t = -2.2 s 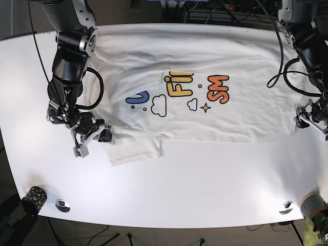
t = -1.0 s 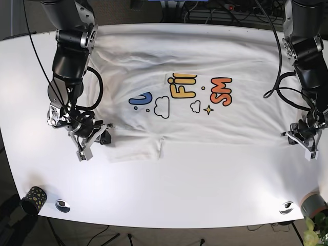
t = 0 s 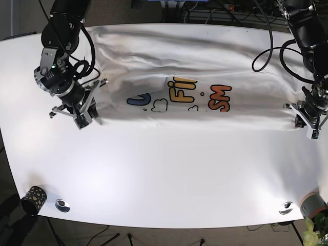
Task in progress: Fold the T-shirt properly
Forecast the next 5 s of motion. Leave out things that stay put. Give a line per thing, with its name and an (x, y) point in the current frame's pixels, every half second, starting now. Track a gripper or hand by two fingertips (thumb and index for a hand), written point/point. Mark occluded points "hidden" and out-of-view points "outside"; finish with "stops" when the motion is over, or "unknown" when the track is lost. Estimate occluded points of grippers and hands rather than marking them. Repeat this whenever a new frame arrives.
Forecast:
white printed T-shirt: (194, 80) (195, 69) (196, 64) (196, 64) (196, 64) (191, 86) (180, 104) (180, 104) (181, 103) (184, 102) (166, 104)
robot's left gripper: (299, 128)/(298, 128) (308, 107)/(307, 106) (312, 89)/(303, 86) (314, 102)/(298, 96) (301, 79)/(285, 74) (291, 95)/(276, 90) (284, 118)/(269, 114) (303, 119)/(285, 119) (292, 120)/(278, 121) (288, 113)/(284, 112) (261, 122)/(256, 120)
robot's right gripper: (92, 114)/(92, 115) (91, 78)/(91, 78) (95, 65)/(93, 65) (113, 71)/(98, 77) (127, 64)/(114, 69) (117, 88)/(106, 91) (100, 123)/(88, 125) (103, 115)/(91, 117) (106, 114)/(94, 116) (105, 117)/(93, 119) (105, 116)/(93, 119)

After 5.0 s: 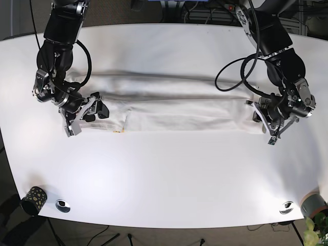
white printed T-shirt: (166, 104) (159, 107) (154, 109) (150, 111) (146, 112) (143, 111) (143, 111) (143, 111) (144, 111) (144, 112) (142, 114)
robot's left gripper: (261, 122)/(256, 120) (254, 133)/(249, 131) (233, 141)/(228, 139) (194, 141)/(189, 138) (175, 138)/(168, 133) (154, 146)/(137, 132) (211, 147)/(192, 138) (222, 137)/(205, 130) (223, 129)/(206, 122) (216, 126)/(201, 119) (217, 123)/(205, 116)
robot's right gripper: (105, 116)/(93, 119) (81, 117)/(71, 118) (87, 107)/(77, 106) (95, 107)/(85, 107) (95, 107)/(85, 107) (96, 108)/(85, 108) (80, 116)/(71, 115) (72, 103)/(65, 99) (85, 100)/(78, 96) (85, 102)/(83, 101) (79, 111)/(78, 111)

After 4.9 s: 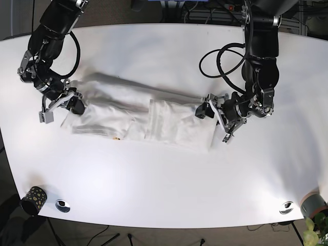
white printed T-shirt: (142, 114) (142, 114) (143, 114) (151, 118) (162, 120) (166, 120) stops
robot's left gripper: (213, 123)/(200, 116) (227, 141)/(212, 128) (196, 136)/(193, 134) (199, 127)/(196, 125) (193, 117)/(190, 115) (185, 111)/(182, 110) (183, 111)/(179, 110) (181, 112)/(176, 110) (215, 111)/(209, 108) (237, 117)/(231, 113) (218, 131)/(213, 126)
robot's right gripper: (79, 112)/(78, 111) (80, 110)/(78, 110) (84, 113)/(82, 113) (99, 125)/(98, 125) (152, 132)/(150, 133) (164, 136)/(162, 137) (178, 133)/(176, 134) (185, 131)/(171, 139) (174, 113)/(160, 122) (201, 85)/(189, 96) (190, 95)/(178, 109)

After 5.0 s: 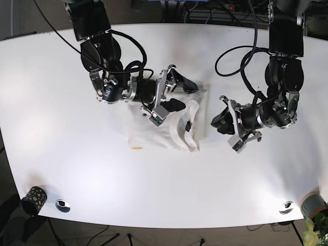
white printed T-shirt: (165, 119) (165, 119) (165, 119) (181, 118) (197, 118) (213, 117) (233, 115) (278, 108) (323, 97) stops
robot's left gripper: (218, 131)/(213, 126) (167, 131)/(162, 125) (176, 110)/(171, 105) (207, 120)/(201, 116) (219, 139)/(213, 134) (218, 146)/(201, 135) (217, 119)/(200, 111) (295, 111)/(280, 108) outside/(325, 96) outside (312, 132)/(297, 130)
robot's right gripper: (190, 95)/(178, 109) (135, 144)/(132, 145) (139, 148)/(136, 149) (139, 131)/(136, 132) (171, 103)/(168, 105) (178, 103)/(176, 105) (155, 109)/(152, 111) (148, 112)/(145, 114) (149, 110)/(146, 112) (146, 109)/(143, 111) (137, 107)/(134, 109)

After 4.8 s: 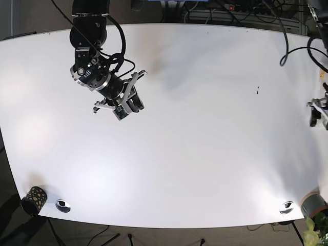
dark grey T-shirt: hidden hidden hidden hidden (100, 238) (122, 238) (135, 239) (142, 239) hidden (154, 237) (190, 145)
robot's left gripper: (325, 127)/(310, 124) (288, 124)/(271, 122) (263, 76)/(245, 74) (258, 37)/(239, 35) (254, 3)/(236, 0) outside (234, 1)/(221, 1) (233, 7)/(219, 6) (234, 11)/(220, 9) (233, 11)/(219, 9) (225, 7)/(211, 5)
robot's right gripper: (138, 107)/(134, 109) (118, 115)/(115, 116) (102, 88)/(98, 89) (96, 48)/(92, 48) (100, 8)/(97, 9) outside outside (122, 6)/(119, 6) (125, 16)/(122, 16) (120, 16)/(117, 16) (120, 12)/(117, 12)

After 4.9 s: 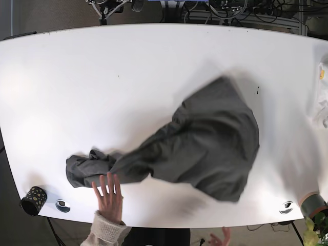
white printed T-shirt: (324, 95) (324, 95) (324, 95) (324, 95) (306, 125) hidden hidden hidden hidden hidden hidden
dark grey T-shirt: (191, 148) (189, 131) (189, 131) (189, 131) (189, 131) (188, 134) (188, 137) (188, 137) (188, 137) (186, 137) (179, 134)
hand on the right: (210, 235)/(223, 228) outside (243, 223)/(250, 219) (315, 132)/(322, 117) (289, 151)/(299, 138) outside outside outside outside outside outside
robot's left gripper: (226, 7)/(212, 5) (228, 0)/outside outside (268, 23)/(249, 19) (283, 50)/(264, 48) (286, 62)/(264, 61) (286, 60)/(262, 59) (286, 61)/(262, 60) (284, 64)/(261, 64) (284, 69)/(260, 69) (284, 74)/(260, 73)
robot's right gripper: (120, 12)/(117, 12) outside outside outside (92, 35)/(88, 36) (102, 78)/(97, 79) (132, 110)/(121, 118) (174, 118)/(165, 129) (195, 102)/(184, 120) (192, 99)/(185, 110) (164, 105)/(163, 106)

